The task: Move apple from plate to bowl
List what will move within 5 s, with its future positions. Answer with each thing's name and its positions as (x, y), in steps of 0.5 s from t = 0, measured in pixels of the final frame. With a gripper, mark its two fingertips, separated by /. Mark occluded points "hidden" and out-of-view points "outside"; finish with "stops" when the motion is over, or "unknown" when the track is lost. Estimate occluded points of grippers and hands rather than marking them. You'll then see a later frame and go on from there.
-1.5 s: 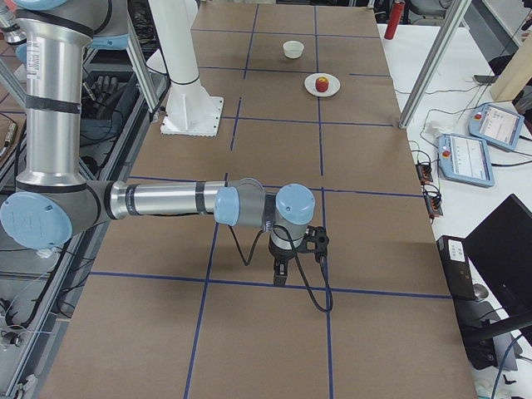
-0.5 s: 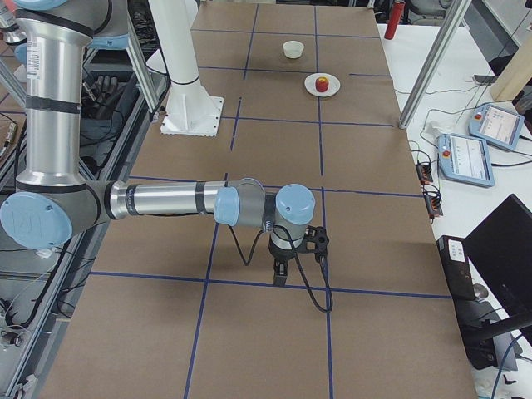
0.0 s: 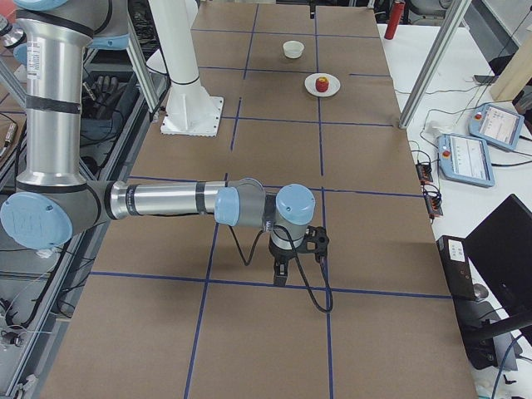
red apple: (322, 84) (322, 84) (322, 84) (322, 84) (322, 84) (322, 84) (322, 84) (322, 84) (322, 84) (322, 84) (316, 71)
right gripper: (313, 18)/(313, 16) (320, 42)/(320, 39) (327, 66)/(327, 63) (332, 84)/(332, 80) (332, 85)/(332, 79) (331, 87)/(331, 78) (326, 88)/(326, 80) (322, 90)/(322, 82) (321, 90)/(321, 83) (321, 91)/(321, 84) (314, 77)/(315, 71)

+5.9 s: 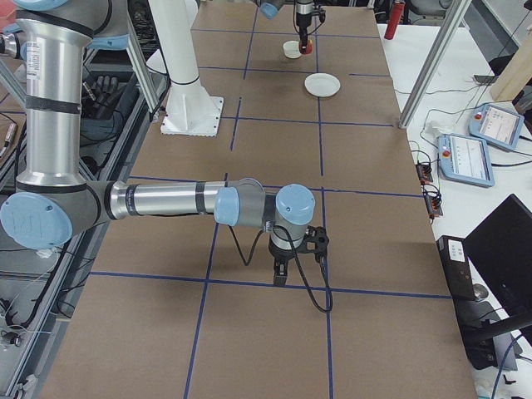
red apple: (305, 47) (300, 44) (295, 42) (291, 42) (290, 46) stops
right gripper: (303, 52)/(303, 47) (298, 50)/(298, 44) (293, 48)/(293, 42) (289, 47)/(289, 41) (289, 48)/(290, 41) (299, 36)/(300, 30) outside outside outside outside outside

